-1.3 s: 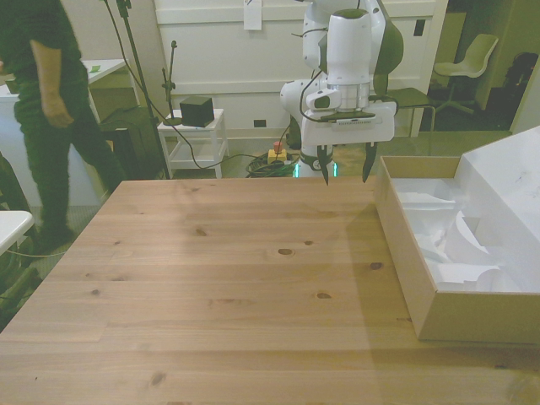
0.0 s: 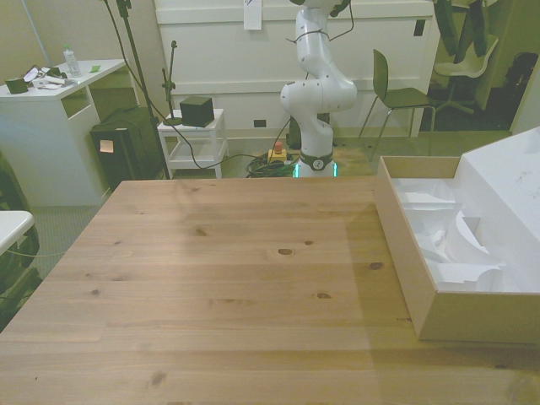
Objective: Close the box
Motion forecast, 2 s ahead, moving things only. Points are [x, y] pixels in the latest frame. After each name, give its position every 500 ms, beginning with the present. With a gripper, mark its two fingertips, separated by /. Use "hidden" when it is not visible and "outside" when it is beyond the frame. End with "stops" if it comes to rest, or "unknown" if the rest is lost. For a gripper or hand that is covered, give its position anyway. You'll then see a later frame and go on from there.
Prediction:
cardboard box with hinged lid: [468, 236] [468, 236] [468, 236] [466, 239] [460, 244]
gripper: [453, 47]/[480, 48] [527, 56]/[538, 62] outside outside [461, 118]/[490, 124]

